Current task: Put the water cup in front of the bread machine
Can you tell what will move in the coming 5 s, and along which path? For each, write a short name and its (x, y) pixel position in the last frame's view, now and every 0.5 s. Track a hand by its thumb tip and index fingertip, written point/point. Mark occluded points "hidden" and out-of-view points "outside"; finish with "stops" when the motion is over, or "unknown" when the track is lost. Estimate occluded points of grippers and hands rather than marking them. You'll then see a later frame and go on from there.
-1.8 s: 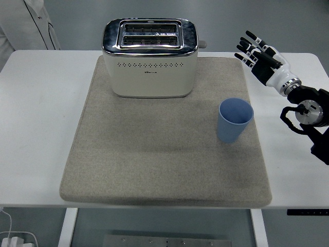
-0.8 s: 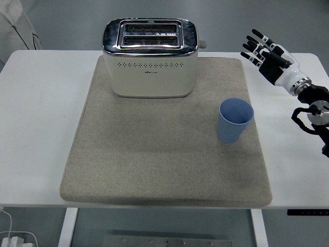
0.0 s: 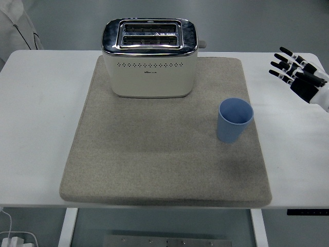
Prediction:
blue plastic cup: (234, 119) (234, 119) (234, 119) (234, 119) (234, 119) (234, 119) (231, 121) (230, 121) (230, 121) (222, 115) (190, 103)
black and white robot hand: (296, 74)/(281, 48) (297, 91)/(278, 59) (280, 104)/(274, 74) (263, 117)/(257, 86) (249, 125)/(241, 94) (240, 130)/(232, 97) (233, 128)/(225, 96) (230, 127)/(222, 96) (228, 126)/(220, 96) (221, 118)/(212, 89) (189, 108)/(178, 76)

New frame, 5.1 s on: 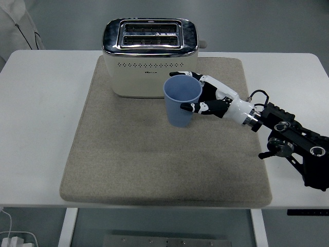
blue plastic cup: (182, 100) (146, 104) (154, 102) (153, 106) (154, 109) (153, 107) (153, 109) (154, 110) (155, 110) stops
black and white robot hand: (181, 106)/(170, 74) (142, 113)/(135, 80) (148, 109)/(143, 79) (148, 113)/(143, 83) (148, 115)/(144, 85) (148, 116)/(144, 82) (147, 117)/(143, 82) (145, 115)/(141, 79) (145, 107)/(142, 71) (156, 94)/(153, 58) (184, 80)/(178, 44)

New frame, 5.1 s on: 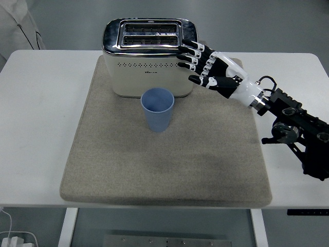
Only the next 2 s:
black and white robot hand: (189, 78)/(182, 41) (231, 58)/(230, 28) (250, 56)/(246, 33) (250, 42)/(246, 24) (245, 45)/(241, 26)

